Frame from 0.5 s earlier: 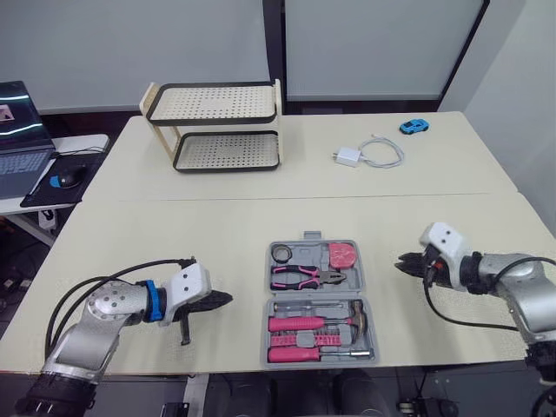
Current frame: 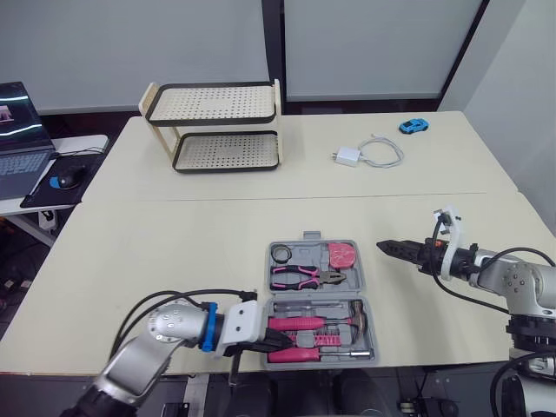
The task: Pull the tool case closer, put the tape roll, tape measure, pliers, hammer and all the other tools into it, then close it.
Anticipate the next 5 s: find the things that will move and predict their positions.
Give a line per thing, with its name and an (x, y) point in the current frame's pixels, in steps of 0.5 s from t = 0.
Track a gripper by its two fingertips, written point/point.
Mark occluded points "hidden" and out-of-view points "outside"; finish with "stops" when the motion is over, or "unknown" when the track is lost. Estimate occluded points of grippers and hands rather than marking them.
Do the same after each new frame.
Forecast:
grey tool case: (318, 305) (318, 305) (317, 305) (316, 305) (315, 303) (314, 302) (315, 309) (318, 323) (320, 331) stops
black tape roll: (281, 254) (280, 254) (279, 254) (277, 254) (274, 252) (271, 251) (270, 255) hidden hidden hidden hidden
pink tape measure: (341, 255) (340, 255) (339, 255) (338, 254) (337, 251) (340, 251) (347, 266) (353, 283) hidden hidden hidden
pink and black pliers: (307, 278) (306, 278) (305, 278) (303, 278) (301, 277) (301, 277) (300, 282) (300, 288) hidden hidden hidden
left gripper: (293, 341)/(292, 344) (298, 340)/(297, 343) (303, 339)/(303, 343) (307, 339)/(306, 342) (307, 339)/(306, 342) (304, 340)/(303, 343) (274, 347)/(274, 351) (225, 342)/(225, 346) (222, 320)/(222, 323) (250, 322)/(250, 326) (262, 320)/(262, 323)
right gripper: (377, 243)/(376, 245) (363, 244)/(362, 246) (349, 245)/(348, 247) (337, 241)/(336, 243) (333, 230)/(332, 232) (337, 224)/(337, 227) (342, 235)/(342, 238) (363, 271)/(359, 283) (387, 308)/(381, 330) (379, 323)/(376, 331) (376, 328)/(375, 332)

